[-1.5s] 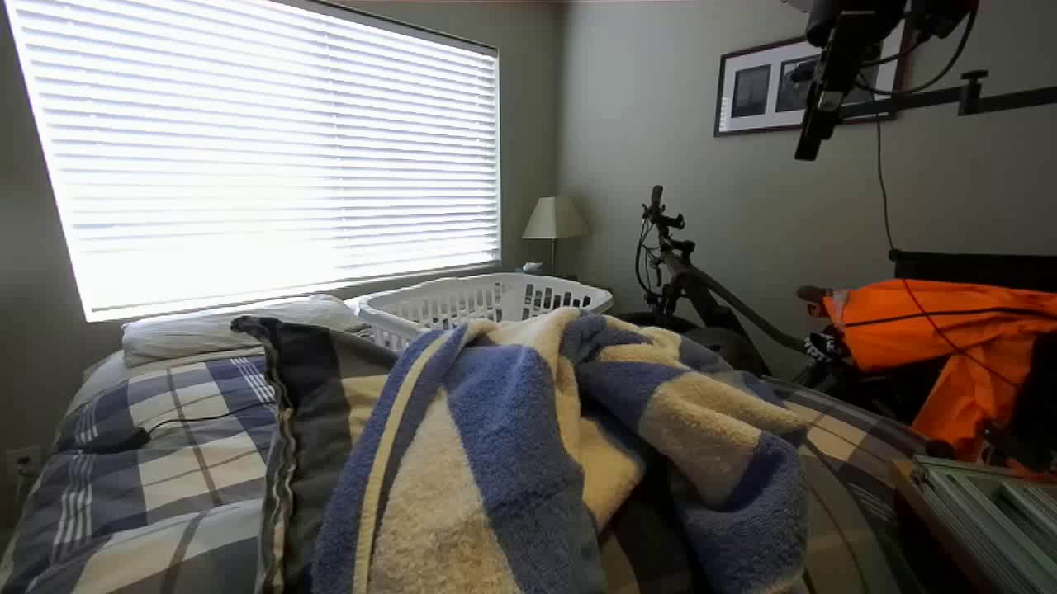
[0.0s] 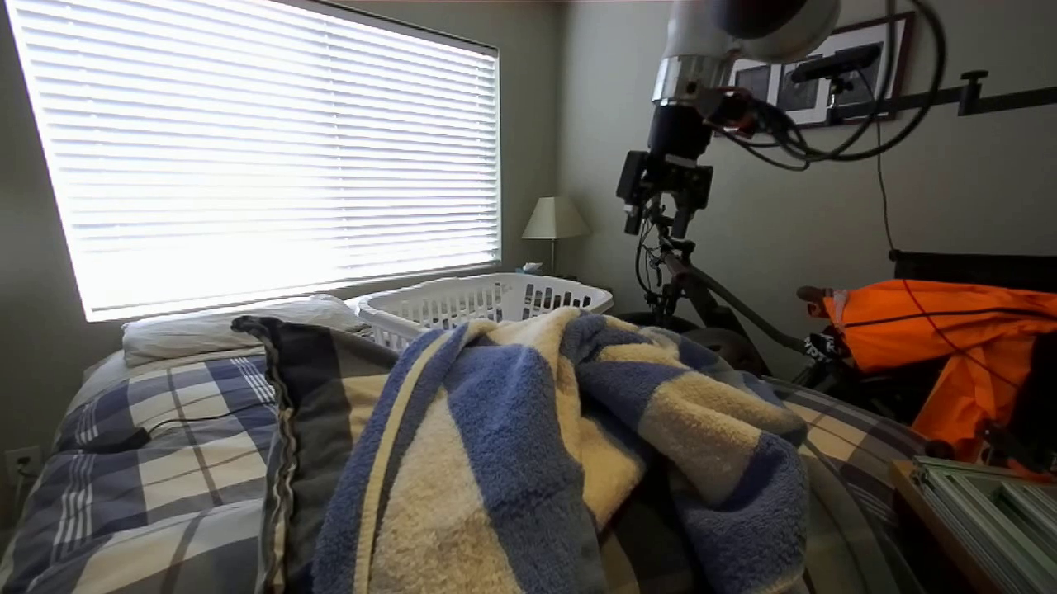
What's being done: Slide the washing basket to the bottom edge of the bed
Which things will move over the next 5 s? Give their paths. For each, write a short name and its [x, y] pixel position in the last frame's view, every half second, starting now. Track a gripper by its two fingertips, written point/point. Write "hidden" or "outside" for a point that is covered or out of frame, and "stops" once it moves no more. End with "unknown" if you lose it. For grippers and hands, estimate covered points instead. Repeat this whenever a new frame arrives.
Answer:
white plastic laundry basket: [484, 325] [484, 325] [484, 325] [484, 325] [484, 325] [484, 325] [481, 326] [481, 326] [502, 326] [536, 327] [558, 329]
black helmet: [718, 360] [718, 360] [718, 360] [718, 360] [718, 360] [718, 360] [718, 360] [718, 360] [719, 360] [724, 361] [745, 365]
gripper: [678, 238]/[635, 235] [636, 259]/[590, 256] [613, 280]/[568, 276] [610, 279]/[566, 275] [602, 306]/[562, 297] [594, 322]/[558, 311] [582, 331]/[556, 322] [580, 328]/[569, 324] [603, 321]/[592, 319] [652, 318]/[641, 316] [671, 316]/[659, 314]

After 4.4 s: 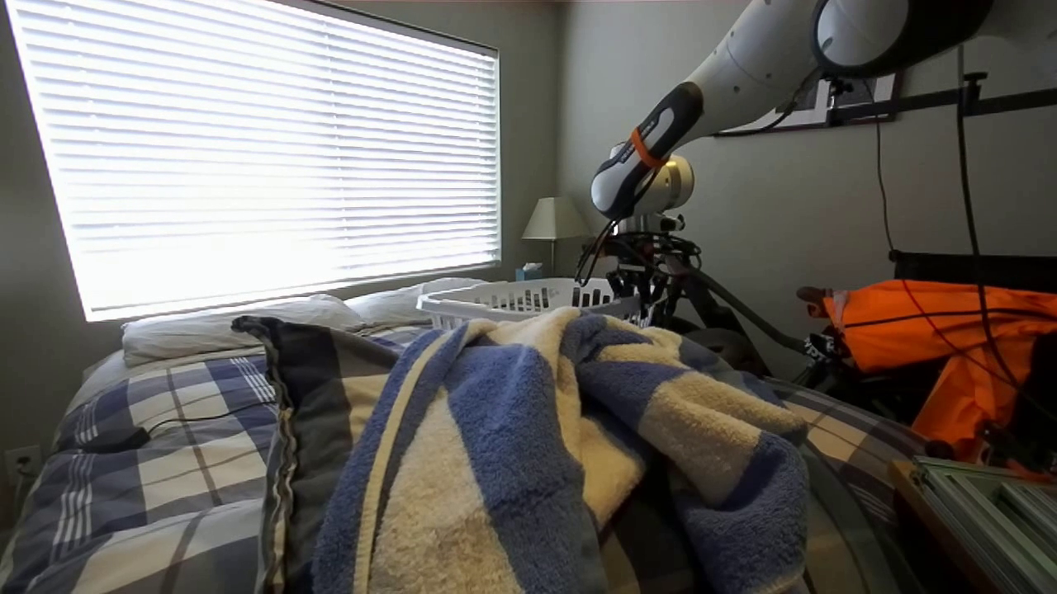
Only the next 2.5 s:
white plastic laundry basket: [532, 327] [554, 329] [571, 332] [580, 332] stops
black helmet: [720, 360] [741, 365] [760, 368] stops
gripper: [645, 318]/[633, 316] [668, 316]/[656, 315] [691, 316]/[678, 315] [705, 312]/[685, 311] [697, 268]/[658, 267] [646, 277]/[603, 275]

